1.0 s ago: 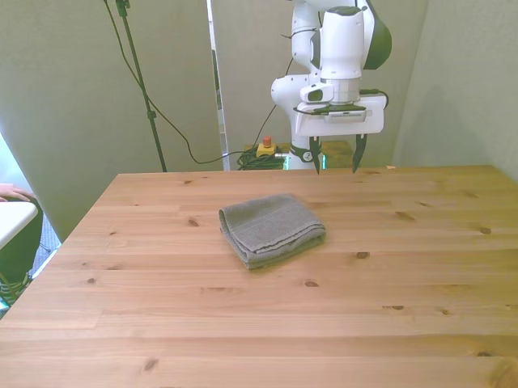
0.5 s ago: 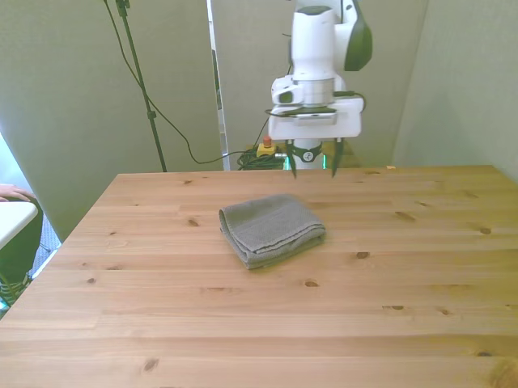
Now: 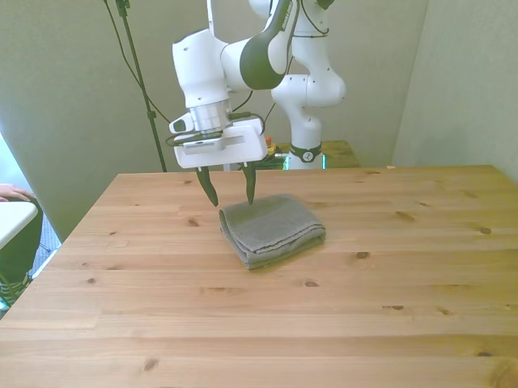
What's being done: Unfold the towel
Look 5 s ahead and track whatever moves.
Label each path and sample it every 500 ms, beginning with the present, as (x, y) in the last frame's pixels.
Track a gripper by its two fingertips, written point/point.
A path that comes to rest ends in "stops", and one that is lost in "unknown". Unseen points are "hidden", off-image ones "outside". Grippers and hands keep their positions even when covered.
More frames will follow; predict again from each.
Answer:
grey towel: (272, 230) (272, 230) (272, 230) (272, 230) (273, 230) (280, 228) (303, 223) (336, 230) (354, 233) (359, 233) (355, 237)
gripper: (217, 202)/(249, 201) (215, 216)/(245, 212) (219, 220)/(249, 215) (226, 220)/(248, 216) (238, 218)/(246, 216) (291, 192)/(291, 192) (345, 183)/(345, 183) (392, 200)/(392, 200) (413, 203)/(413, 203) (420, 198)/(420, 198) (408, 195)/(413, 186)

